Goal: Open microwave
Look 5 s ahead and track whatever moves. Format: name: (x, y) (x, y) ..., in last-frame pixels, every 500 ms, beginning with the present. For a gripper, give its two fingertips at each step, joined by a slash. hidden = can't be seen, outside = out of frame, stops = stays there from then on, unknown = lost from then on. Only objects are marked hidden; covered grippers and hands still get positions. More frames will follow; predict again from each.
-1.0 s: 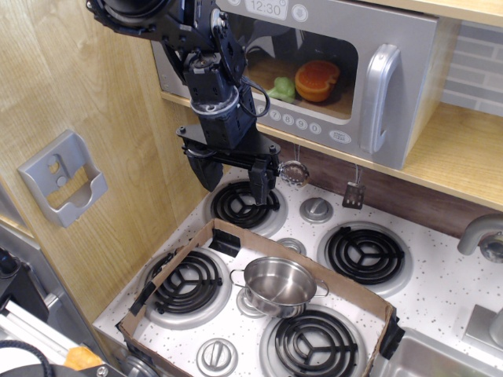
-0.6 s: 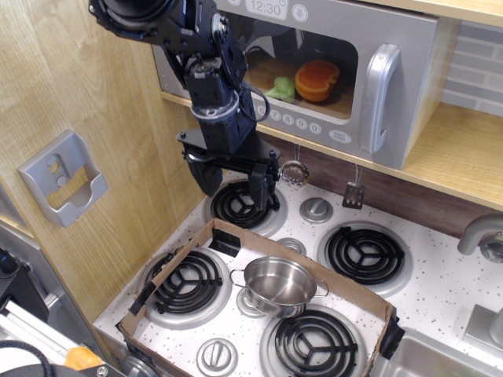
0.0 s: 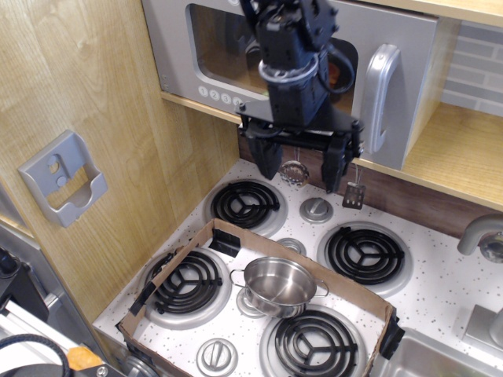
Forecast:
grey microwave door: (284, 64) (284, 64) (284, 64) (284, 64) (284, 64) (277, 75) stops
black robot gripper: (269, 178)/(331, 192) (302, 129)/(367, 145) (321, 101)/(381, 117) (334, 100)/(386, 116) (351, 112)/(380, 120) (330, 133)/(359, 140) (306, 159)/(373, 174) (340, 212)/(409, 235) (415, 214)/(484, 250) (428, 176)/(489, 211) (442, 137)/(494, 173)

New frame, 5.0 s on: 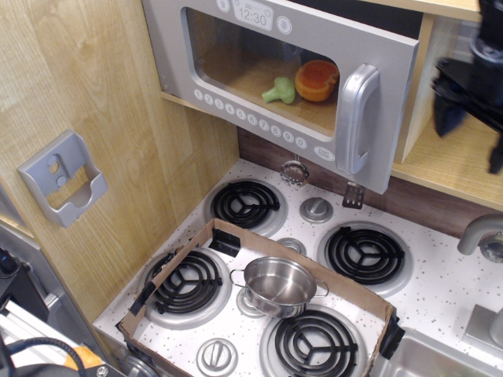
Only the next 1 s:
grey microwave door: (275, 77) (271, 81) (248, 102)
black robot gripper: (442, 137)/(494, 173) (402, 130)/(445, 169) (324, 135)/(354, 174)

